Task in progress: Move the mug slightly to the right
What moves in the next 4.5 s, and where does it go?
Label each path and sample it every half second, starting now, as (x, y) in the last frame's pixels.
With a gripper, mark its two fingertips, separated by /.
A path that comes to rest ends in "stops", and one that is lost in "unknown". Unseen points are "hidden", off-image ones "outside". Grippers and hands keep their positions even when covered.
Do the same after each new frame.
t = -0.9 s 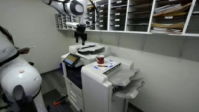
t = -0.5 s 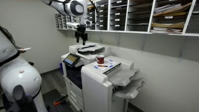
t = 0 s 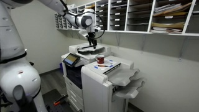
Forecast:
red mug: (100, 59) (100, 59) (100, 59) (100, 59) (100, 59) (104, 58) (108, 59) (109, 60) stops
gripper: (95, 49)/(91, 45) (102, 55)/(100, 51) (103, 58)/(101, 56) (103, 60)/(101, 58) (102, 59)/(102, 59) (106, 58)/(105, 58) (110, 58)/(109, 58) (110, 60)/(110, 60) (111, 59)/(110, 57) (108, 53)/(106, 50)

